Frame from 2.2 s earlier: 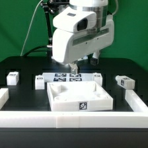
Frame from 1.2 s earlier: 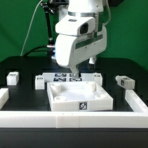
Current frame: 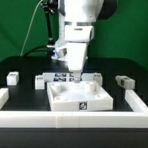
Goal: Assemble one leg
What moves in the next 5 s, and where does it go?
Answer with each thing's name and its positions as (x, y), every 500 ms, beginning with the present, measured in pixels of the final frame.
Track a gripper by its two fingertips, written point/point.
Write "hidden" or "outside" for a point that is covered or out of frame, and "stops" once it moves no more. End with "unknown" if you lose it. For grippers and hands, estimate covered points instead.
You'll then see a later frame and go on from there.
white square tabletop: (78, 96) (78, 96) (78, 96) (78, 96) (77, 96) (78, 96) (88, 98) (98, 101) (104, 102) stops
gripper: (77, 82)/(79, 75) (78, 82)/(78, 75) (79, 87)/(75, 80) (75, 91)/(73, 83) (74, 87)/(74, 86) (74, 87)/(74, 86) (90, 89)/(90, 89) (101, 94)/(101, 93) (102, 96)/(100, 92) (102, 98)/(99, 90) (106, 83)/(104, 76)

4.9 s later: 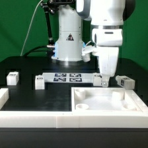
white table leg with markers: (126, 82) (126, 82) (126, 82) (126, 82) (126, 82) (126, 82) (126, 82) (126, 82) (126, 82) (126, 77) (126, 65)
gripper: (104, 88)/(102, 81) (109, 71)/(109, 66) (105, 72)/(114, 67) (113, 72)/(130, 69) (116, 72)/(134, 70) (119, 71)/(136, 69) (119, 78)/(135, 76) (119, 84)/(135, 81) (122, 83)/(133, 82) (124, 83)/(131, 82) (123, 65)/(131, 65)

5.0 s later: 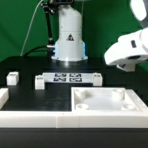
white table leg with markers: (126, 65) (129, 66) (126, 61) (126, 61) (127, 64) (127, 66) (128, 71) (131, 76) (131, 81) (132, 88) (132, 92)
gripper: (123, 65)/(131, 65) (127, 67)/(135, 66) (123, 62)/(131, 61) (122, 59)/(131, 58) (123, 61)/(132, 60) (120, 63)/(130, 62) (124, 70)/(134, 69) (126, 74)/(137, 73) (125, 76)/(136, 74) (126, 84)/(137, 82) (127, 89)/(137, 87)

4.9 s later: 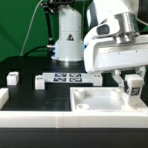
white table leg with markers: (133, 92) (131, 94) (131, 94) (131, 94) (131, 94) (131, 94) (131, 94) (131, 94) (130, 94) (130, 94) (131, 94)
gripper: (127, 88)/(137, 87) (125, 91)/(136, 89) (122, 92)/(139, 90) (118, 93)/(142, 89) (117, 88)/(142, 84) (119, 85)/(143, 79) (125, 85)/(140, 81) (126, 85)/(138, 82) (125, 84)/(138, 84) (124, 83)/(135, 85) (128, 82)/(135, 85)

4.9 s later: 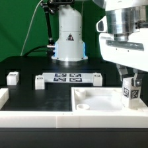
gripper: (127, 82)/(135, 85) (123, 82)/(144, 86) (120, 86)/outside (122, 87)/outside (127, 87)/(139, 86) (123, 87)/(136, 87) (125, 87)/(136, 89) (129, 87)/(137, 89) (131, 87)/(137, 90) (123, 86)/(145, 91) (120, 87)/(147, 88)

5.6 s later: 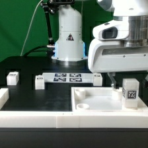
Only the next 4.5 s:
gripper: (117, 88)/(144, 87) (124, 88)/(136, 88) (125, 88)/(137, 89) (128, 88)/(137, 91) (132, 88)/(136, 92) (130, 86)/(143, 93) (121, 89)/(146, 93) (121, 89)/outside (120, 90)/(146, 90) (125, 90)/(137, 90)

